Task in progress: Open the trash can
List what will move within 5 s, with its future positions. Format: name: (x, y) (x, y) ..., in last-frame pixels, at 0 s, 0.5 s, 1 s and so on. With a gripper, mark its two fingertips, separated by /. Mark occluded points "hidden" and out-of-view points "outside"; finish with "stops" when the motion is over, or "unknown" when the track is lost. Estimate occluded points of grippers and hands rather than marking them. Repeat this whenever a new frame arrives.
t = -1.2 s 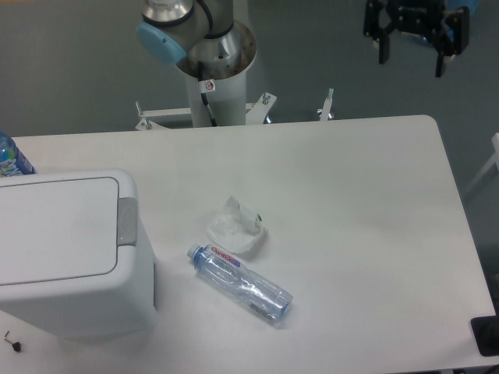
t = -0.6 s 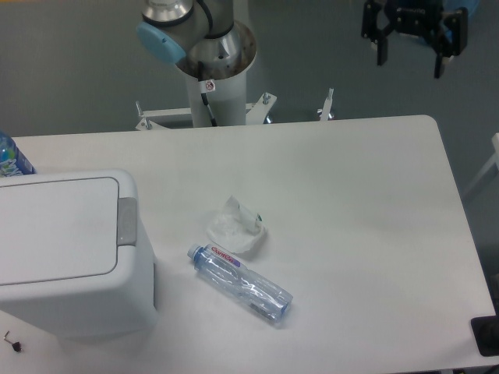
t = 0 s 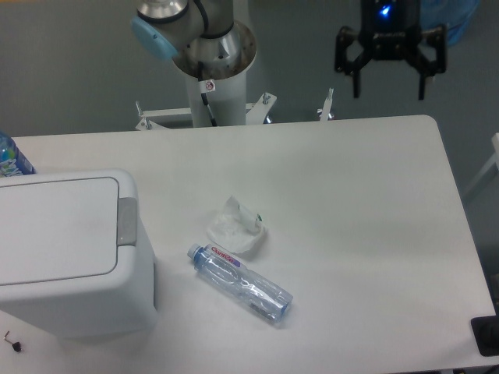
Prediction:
white trash can lid: (56, 230) (56, 230) (56, 230) (56, 230) (56, 230) (56, 230) (56, 230) (56, 230) (56, 230) (56, 230) (19, 204)
gripper: (421, 96)/(360, 94) (370, 140)/(307, 146) (293, 180)/(231, 184) (233, 206)/(170, 207) (206, 218)/(144, 216) (197, 222)/(135, 219) (193, 224)/(132, 220) stops

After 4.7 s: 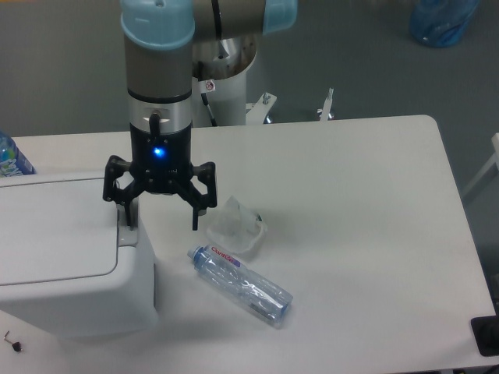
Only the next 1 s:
white trash can lid: (56, 231) (1, 191) hidden

